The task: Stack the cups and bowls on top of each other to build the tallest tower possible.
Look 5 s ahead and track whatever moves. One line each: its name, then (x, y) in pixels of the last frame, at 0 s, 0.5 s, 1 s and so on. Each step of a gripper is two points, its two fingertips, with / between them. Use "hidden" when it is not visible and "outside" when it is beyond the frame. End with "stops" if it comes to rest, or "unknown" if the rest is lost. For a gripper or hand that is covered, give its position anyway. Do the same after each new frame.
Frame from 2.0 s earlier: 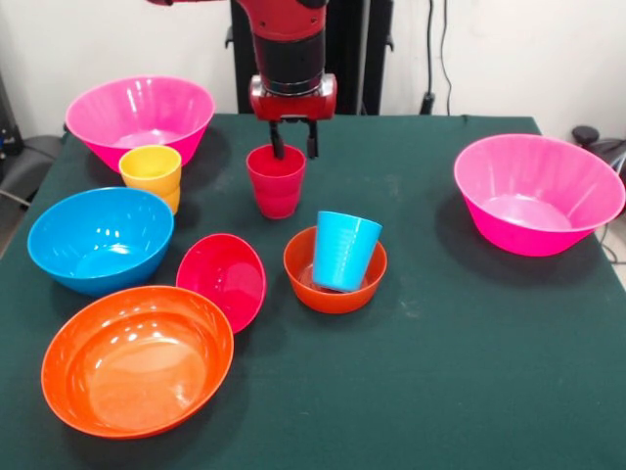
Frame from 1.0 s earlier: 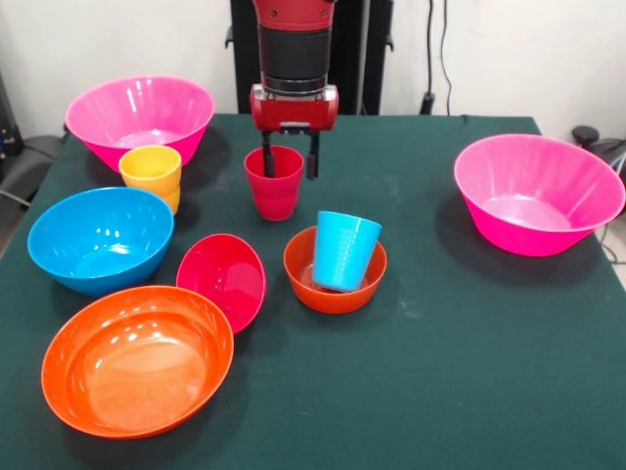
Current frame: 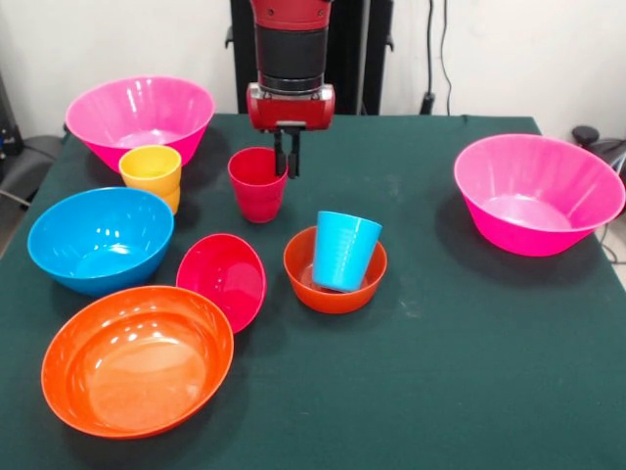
red cup: (258, 183) (235, 128) (202, 78) (156, 65) (125, 83) (134, 98) (165, 112) (177, 138) (177, 142) (161, 122) (128, 93)
gripper: (291, 176)/(291, 176) (270, 143)/(270, 143) (246, 66)/(246, 66) (193, 78)/(193, 78) (161, 96)/(161, 96) (171, 108)/(171, 108) (207, 114)/(207, 114) (214, 148)/(214, 148) (217, 149)/(217, 149) (199, 126)/(199, 126) (158, 96)/(158, 96)

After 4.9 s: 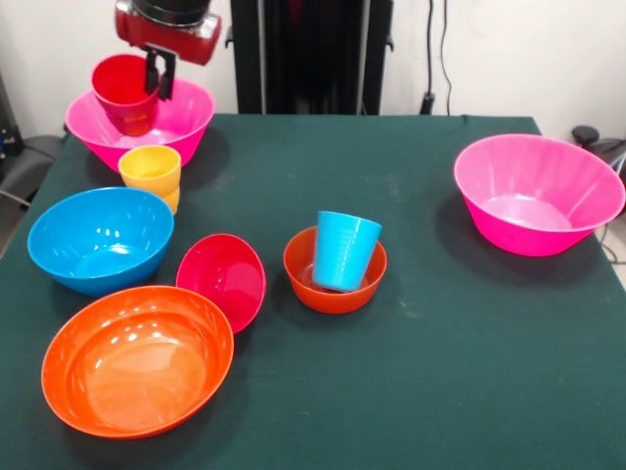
red cup: (127, 94) (130, 88) (134, 92) (131, 101) (150, 139) (163, 164) (172, 166) (156, 167) (144, 164) stops
yellow cup: (153, 180) (153, 180) (153, 180) (153, 180) (159, 182) (166, 184) (175, 182) (159, 183) (147, 182) stops
blue bowl: (101, 242) (101, 242) (101, 242) (101, 242) (101, 242) (101, 242) (101, 242) (98, 243) (91, 252) stops
small red bowl: (221, 284) (221, 284) (221, 284) (221, 284) (221, 284) (221, 284) (221, 284) (221, 284) (232, 274) stops
gripper: (162, 98)/(162, 98) (162, 93)/(162, 93) (175, 100)/(175, 100) (164, 100)/(164, 100) (185, 142)/(185, 142) (198, 170)/(198, 170) (218, 178)/(186, 176) (207, 168)/(175, 165) (177, 159)/(177, 159) (174, 156)/(174, 156) (190, 158)/(157, 153)

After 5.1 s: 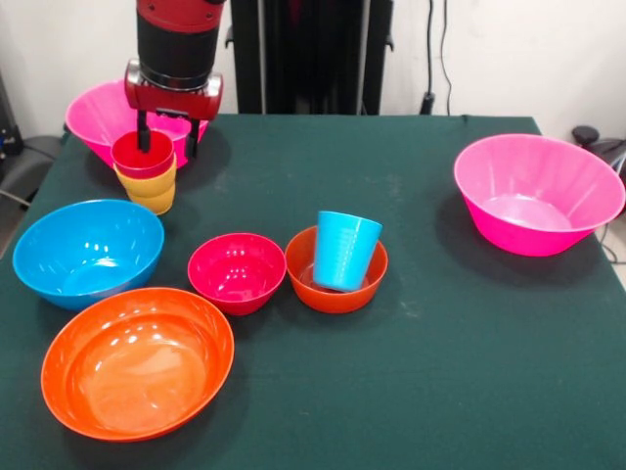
red cup: (145, 166) (145, 166) (141, 170) (141, 171) (144, 169) (149, 169) (151, 170) (155, 172) (149, 155) (171, 90) (217, 101)
yellow cup: (148, 181) (148, 181) (142, 184) (144, 185) (148, 183) (152, 185) (154, 186) (158, 188) (151, 171) (171, 110) (219, 119)
gripper: (190, 158)/(156, 153) (193, 161)/(160, 157) (178, 166)/(176, 166) (177, 171)/(177, 171) (193, 173)/(160, 170) (193, 174)/(161, 170) (209, 183)/(178, 181) (190, 182)/(187, 182) (183, 162)/(182, 162) (205, 111)/(204, 110) (247, 117)/(246, 117)

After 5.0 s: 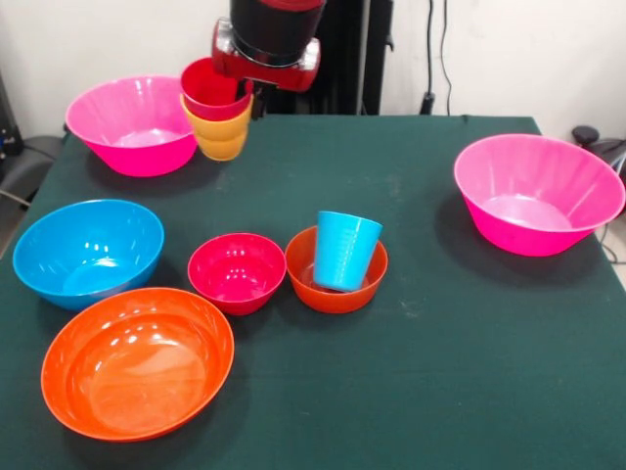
red cup: (217, 101) (258, 104) (320, 106) (349, 121) (315, 142) (297, 157) (308, 163) (320, 161) (335, 127) (357, 135) (358, 169)
yellow cup: (219, 119) (260, 122) (322, 125) (350, 140) (314, 161) (298, 176) (309, 183) (322, 180) (337, 147) (359, 156) (360, 188)
gripper: (245, 117)/(244, 117) (284, 120)/(283, 119) (345, 118)/(344, 118) (406, 132)/(404, 132) (360, 160)/(359, 160) (325, 180)/(323, 180) (342, 182)/(340, 181) (359, 181)/(357, 181) (370, 149)/(369, 149) (396, 134)/(394, 134) (397, 187)/(395, 187)

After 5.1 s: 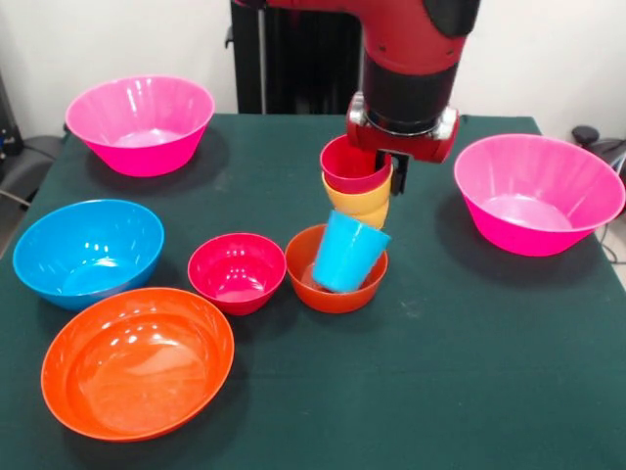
red cup: (357, 177) (324, 162) (278, 124) (277, 104) (304, 95) (303, 129) (304, 153) (300, 150) (307, 155) (324, 149) (317, 115)
yellow cup: (359, 196) (324, 180) (276, 146) (276, 128) (305, 117) (305, 150) (306, 172) (301, 170) (309, 176) (326, 170) (318, 136)
blue cup: (349, 252) (328, 247) (324, 247) (324, 247) (324, 247) (324, 247) (323, 248) (321, 249) stops
gripper: (393, 193)/(392, 193) (362, 184)/(361, 184) (308, 148)/(306, 148) (313, 129)/(311, 128) (342, 109)/(340, 109) (337, 154)/(336, 153) (338, 171)/(337, 171) (334, 170)/(333, 169) (342, 171)/(341, 171) (369, 181)/(368, 181) (352, 132)/(351, 132)

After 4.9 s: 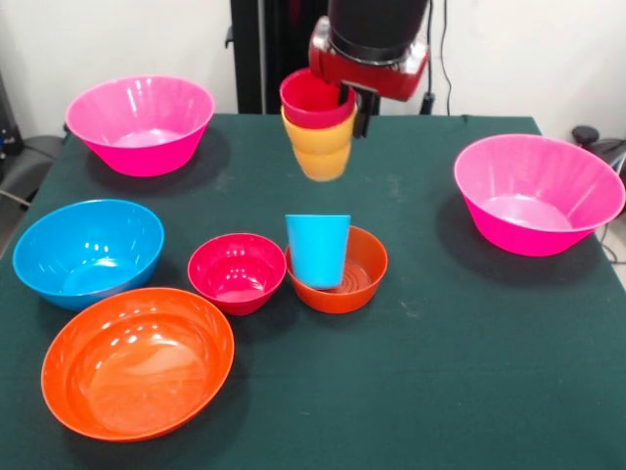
red cup: (319, 116) (304, 122) (303, 144) (307, 150) (303, 172) (296, 208) (302, 193) (323, 160) (383, 175) (408, 178) (419, 184)
yellow cup: (320, 136) (306, 143) (305, 163) (309, 169) (304, 191) (297, 226) (306, 211) (330, 177) (376, 184) (403, 187) (413, 194)
gripper: (349, 127)/(348, 126) (332, 157)/(331, 157) (340, 163)/(339, 163) (340, 172)/(339, 171) (334, 203)/(333, 202) (330, 233)/(329, 233) (345, 209)/(343, 209) (367, 164)/(340, 156) (371, 158)/(335, 147) stops

